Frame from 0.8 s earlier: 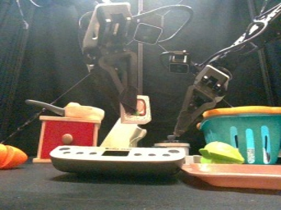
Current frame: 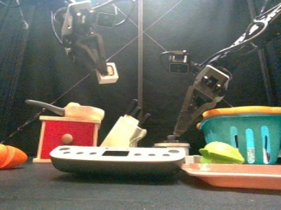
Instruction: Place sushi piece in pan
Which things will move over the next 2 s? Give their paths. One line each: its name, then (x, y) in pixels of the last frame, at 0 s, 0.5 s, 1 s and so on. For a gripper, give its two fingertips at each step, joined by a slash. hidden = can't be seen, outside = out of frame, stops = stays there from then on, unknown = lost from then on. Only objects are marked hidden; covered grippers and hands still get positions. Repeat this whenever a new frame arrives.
toy sushi piece: (107, 74) (94, 89) (84, 102) hidden hidden
left gripper: (105, 75)/(104, 77) (93, 91)/(90, 92) (83, 104)/(79, 104) (84, 106)/(75, 107) (85, 107)/(73, 107)

